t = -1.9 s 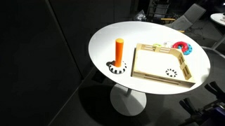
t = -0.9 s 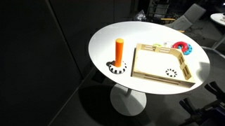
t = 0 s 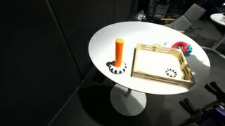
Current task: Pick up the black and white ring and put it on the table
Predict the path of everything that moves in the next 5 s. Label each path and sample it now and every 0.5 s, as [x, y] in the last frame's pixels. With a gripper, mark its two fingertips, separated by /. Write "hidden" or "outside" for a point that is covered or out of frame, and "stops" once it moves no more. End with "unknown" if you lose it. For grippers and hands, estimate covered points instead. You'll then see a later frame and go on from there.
black and white ring: [171, 73] [171, 73] [171, 73] [171, 73] [171, 73] [171, 73] [171, 73] [171, 73] [171, 73] [170, 70] [172, 63]
gripper: outside outside [222, 36]/[211, 41] [196, 49]/[188, 56] [183, 59]/[175, 66] [176, 65]/[169, 72] [173, 67]/[167, 75] [172, 68]/[166, 77] [170, 70]/[165, 76] [170, 69]/[165, 74] [172, 59]/[167, 64]

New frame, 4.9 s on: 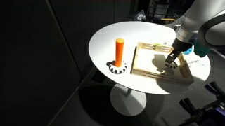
black and white ring: [172, 64] [177, 53] [181, 46] [181, 45] [179, 46] [178, 47] [178, 47] [176, 49] [174, 50] [172, 51] [170, 54]
wooden tray: [160, 64] [160, 64] [160, 64] [160, 64] [160, 64] [160, 64] [160, 64] [160, 65] [159, 66] [157, 68] [155, 71]
red ring: [180, 47] [180, 47] [180, 47] [180, 47] [180, 47] [180, 47] [180, 47] [178, 48] [176, 49] [173, 51] [170, 53]
gripper: [172, 61]/[167, 66] [178, 48]/[172, 52] [184, 41]/[176, 45] [186, 40]/[176, 44] [186, 40]/[174, 45] [186, 40]/[174, 45] [185, 42]/[173, 47] [183, 44]/[171, 50] [180, 44]/[169, 50] [177, 45]/[166, 51] [174, 48]/[163, 54]

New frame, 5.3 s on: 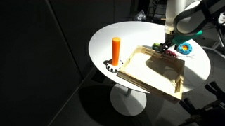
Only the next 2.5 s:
gripper: [175, 50]/[164, 55] [182, 47]/[169, 52] [184, 42]/[171, 46] [195, 38]/[182, 41] [216, 24]/[202, 29] outside/[209, 10]

